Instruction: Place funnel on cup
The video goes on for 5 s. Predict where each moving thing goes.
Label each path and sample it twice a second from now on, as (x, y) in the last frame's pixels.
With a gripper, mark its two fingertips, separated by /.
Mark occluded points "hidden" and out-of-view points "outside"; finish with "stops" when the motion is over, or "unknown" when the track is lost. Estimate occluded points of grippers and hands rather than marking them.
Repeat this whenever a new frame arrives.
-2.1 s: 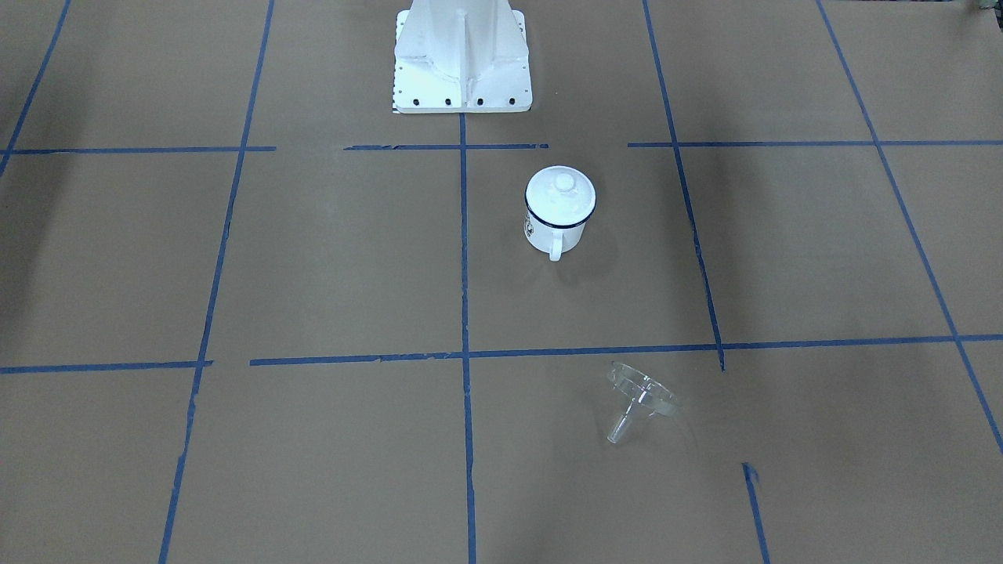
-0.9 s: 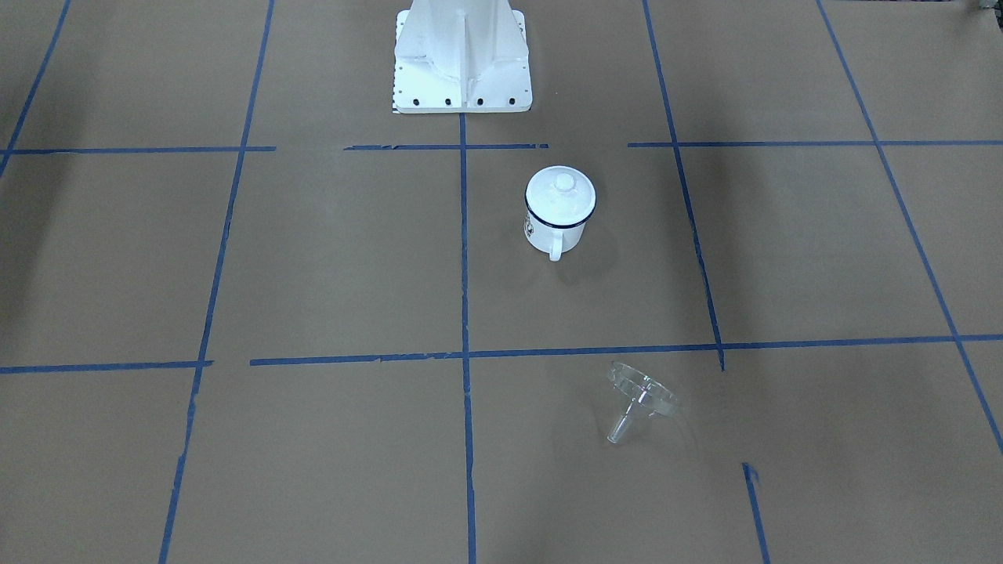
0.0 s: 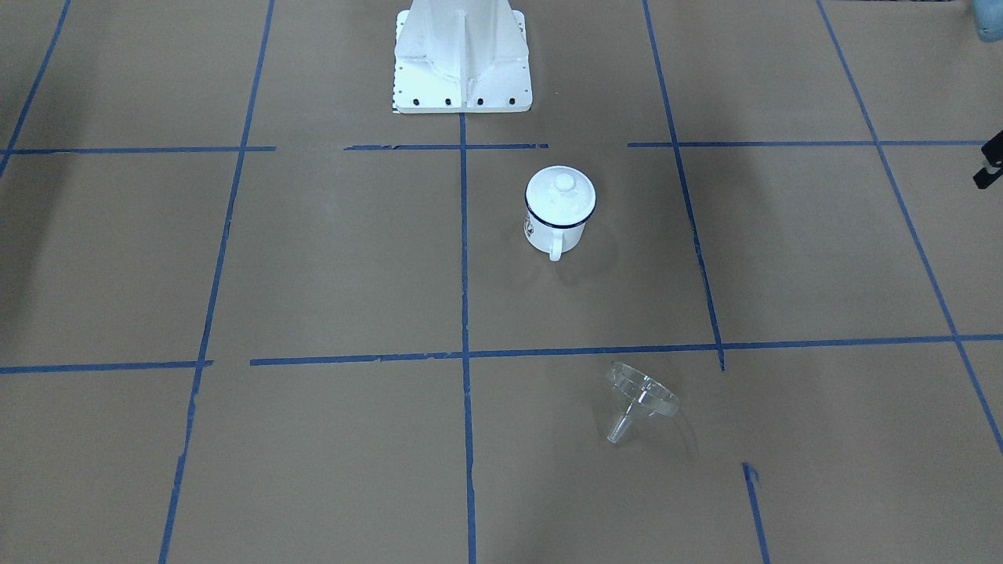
white round lid with knob: (559, 193) (559, 193) (559, 193) (559, 193) (559, 193) (559, 193) (559, 193) (578, 187) (603, 180) (627, 173) (650, 178)
robot's left gripper: outside/(980, 182) (878, 189)/(825, 193) (716, 186)/(664, 202) (619, 181)/(570, 202) (595, 181)/(550, 200) (589, 181)/(547, 198) (584, 184)/(551, 198) (575, 186)/(557, 193) (595, 170)/(576, 177) (640, 159)/(622, 165) (675, 168)/(656, 174)

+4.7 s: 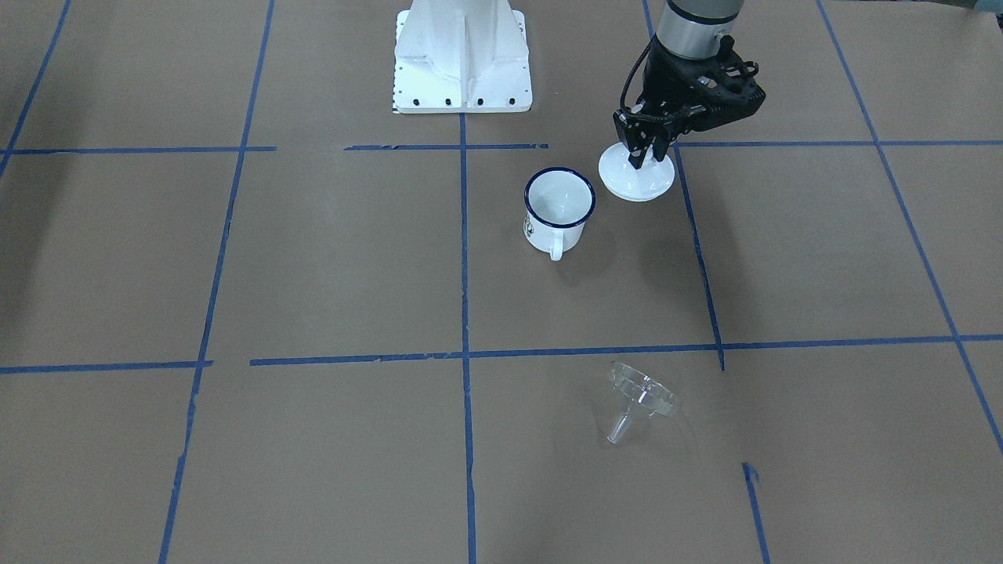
white round lid with knob: (636, 171) (658, 182) (658, 191) (656, 196) stops
robot's left gripper: (655, 160)/(636, 166) (680, 182)/(661, 188) (676, 194)/(659, 198) (668, 186)/(646, 191) (676, 177)/(630, 188) (652, 209)/(619, 227) (641, 287)/(629, 308) (647, 343)/(646, 364) (656, 377)/(659, 397) (652, 398)/(656, 416) (652, 412)/(652, 414)

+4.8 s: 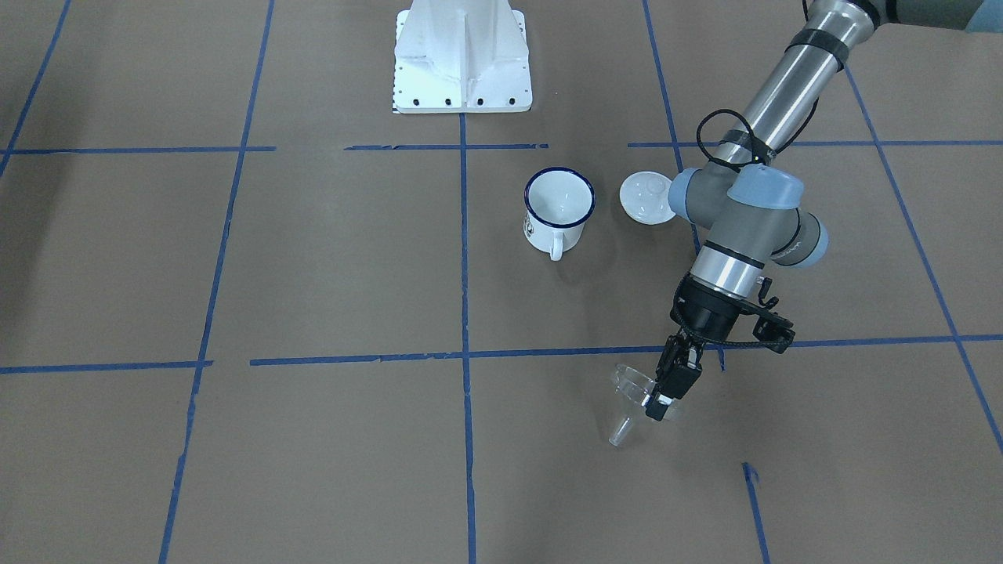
clear glass funnel: (643, 401) (630, 383) (620, 346) (618, 268) (615, 191) (591, 188) (567, 186) (560, 189) stops
robot's left gripper: (652, 407)/(653, 417) (649, 411)/(650, 412) (609, 353)/(608, 354) (606, 256)/(605, 258) (583, 213)/(581, 215) (554, 199)/(553, 201) (550, 199)/(548, 201) (549, 211)/(547, 213) stops

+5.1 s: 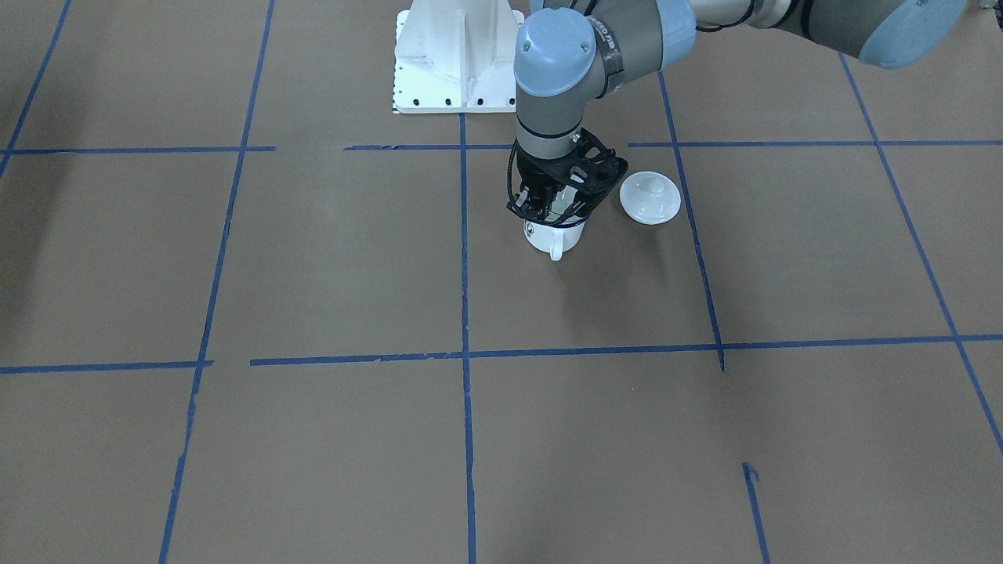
robot's left gripper: (544, 214)/(542, 216) (554, 203)/(531, 224) (606, 194)/(557, 219) (776, 218)/(713, 228) outside/(944, 212) outside outside outside outside stops

